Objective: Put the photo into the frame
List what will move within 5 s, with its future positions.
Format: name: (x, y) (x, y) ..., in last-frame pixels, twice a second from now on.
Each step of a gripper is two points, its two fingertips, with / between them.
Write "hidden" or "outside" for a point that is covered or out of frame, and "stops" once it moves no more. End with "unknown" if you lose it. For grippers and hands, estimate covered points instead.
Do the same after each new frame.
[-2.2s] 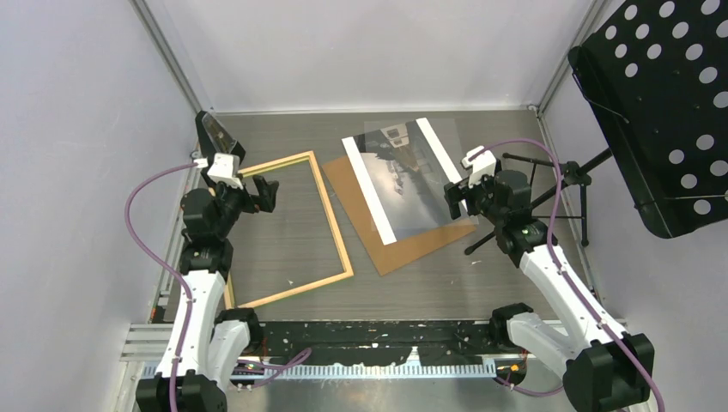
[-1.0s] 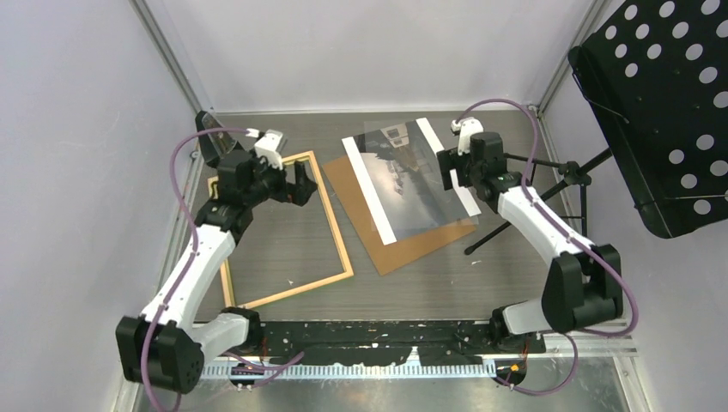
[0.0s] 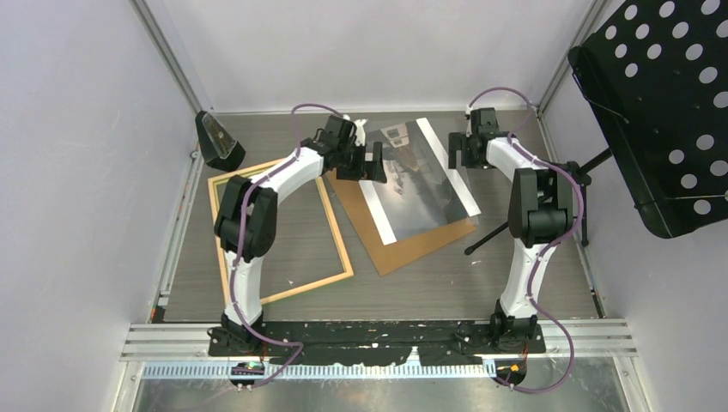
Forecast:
robot's left gripper: (360, 179)/(386, 180) (364, 191)/(389, 190) (363, 194)/(390, 193) (368, 202)/(394, 199) stops
robot's right gripper: (453, 168)/(482, 167) (447, 169)/(475, 170) (447, 170)/(474, 173) (449, 168)/(475, 172) (448, 170)/(472, 173) (446, 174)/(468, 177) (446, 176)/(467, 179) (446, 164)/(464, 167) (444, 161)/(459, 163) (442, 164)/(455, 166) (440, 159)/(448, 160)

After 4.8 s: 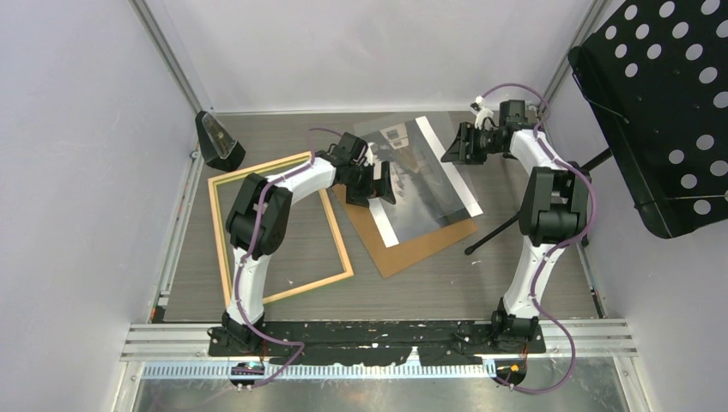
clear plastic sheet: (412, 166) (408, 163) (411, 165) (415, 165) (418, 160) (385, 154) (359, 171) (357, 170) (362, 173) stops
robot's left gripper: (370, 206)/(395, 202) (370, 206)/(395, 203) (363, 203)/(389, 201) (334, 174)/(362, 177) (271, 189)/(302, 190) (211, 218)/(245, 214) (207, 238)/(238, 233) (218, 244)/(239, 240) (228, 249)/(237, 247) (240, 248)/(240, 248) (253, 243)/(253, 243)
robot's right gripper: (441, 161)/(451, 163) (441, 159)/(442, 159) (444, 161)/(444, 161) (444, 155)/(445, 156) (443, 148)/(443, 148) (417, 155)/(417, 155) (394, 176)/(394, 176) stops

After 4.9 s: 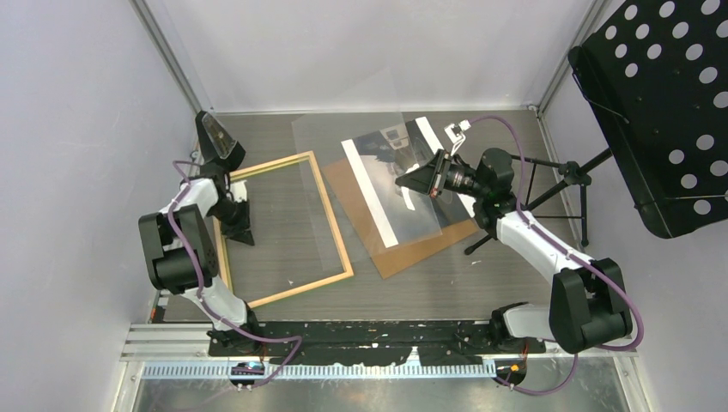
wooden picture frame: (275, 228) (275, 228) (275, 228) (276, 228) (279, 228) (295, 230) (305, 225) (309, 223) (313, 222) stops
clear plastic sheet: (363, 170) (366, 170) (363, 170) (362, 169) (365, 169) (368, 167) (379, 170) (371, 182) (348, 193) (323, 203) (314, 207)
photo with white borders: (409, 179) (409, 179) (409, 179) (410, 179) (411, 179) (424, 178) (432, 178) stops
brown backing board: (399, 201) (399, 201) (399, 201) (400, 201) (401, 201) (412, 198) (417, 196) stops
robot's left gripper: (252, 243)/(253, 243) (218, 235)/(244, 231) (213, 247)/(237, 243) (217, 252)/(231, 249) (224, 250)/(225, 250) (238, 244)/(238, 244) (249, 239)/(250, 239) (254, 237)/(254, 237) (258, 236)/(258, 235) (248, 235)/(268, 226) (231, 229)/(256, 218)
robot's right gripper: (397, 180)/(398, 180) (399, 180)/(399, 180) (398, 180)/(398, 180) (399, 178)/(399, 178) (401, 178)/(401, 178) (402, 178)/(402, 178) (406, 178)/(406, 178) (397, 181)/(397, 181) (382, 184)/(383, 184) (368, 192)/(368, 193) (357, 199)/(357, 199)

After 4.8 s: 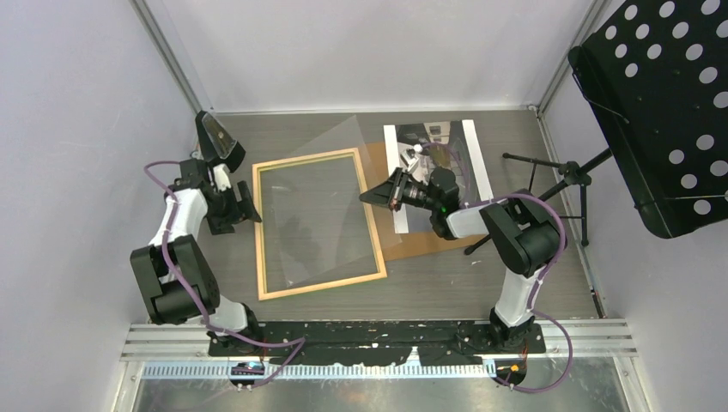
robot's right gripper: (360, 197)/(360, 197) (352, 202)/(352, 202) (347, 202)/(347, 203) (344, 203)/(344, 203) (343, 202)/(344, 203) (344, 202)/(344, 202) (342, 207)/(342, 207) stops

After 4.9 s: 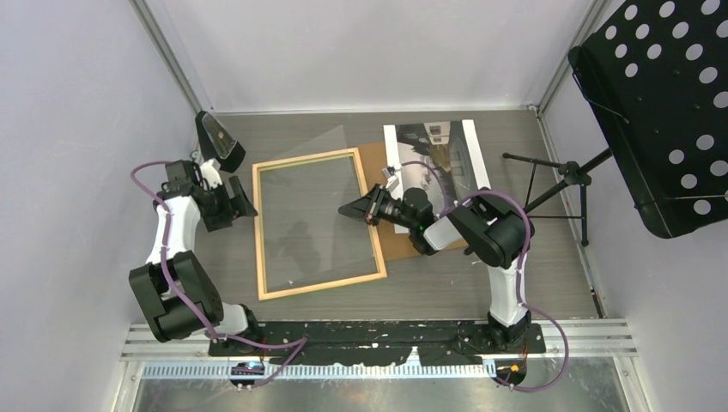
robot's right gripper: (339, 210)/(339, 210) (340, 211)/(340, 211) (341, 212)/(341, 212) (341, 212)/(341, 212) (340, 214)/(341, 215) (341, 216)/(341, 216) (342, 217)/(342, 217) (342, 218)/(342, 218) (343, 219)/(343, 219) stops

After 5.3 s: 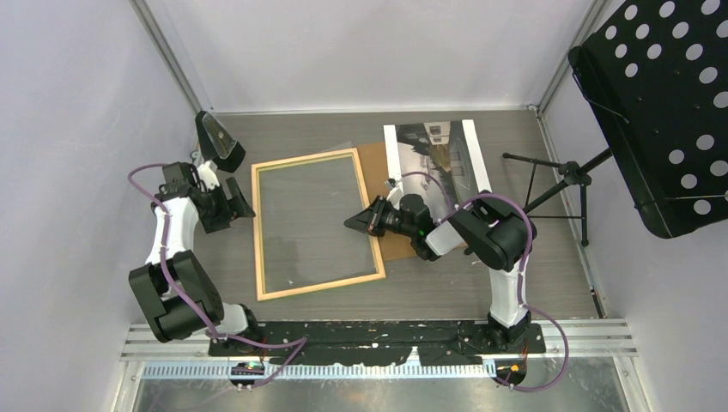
robot's left gripper: (230, 225)/(253, 214) (230, 225)/(253, 214) (230, 225)/(253, 214) (233, 231)/(257, 218) (242, 233)/(267, 220) (248, 233)/(273, 221) (250, 237)/(275, 225) stops

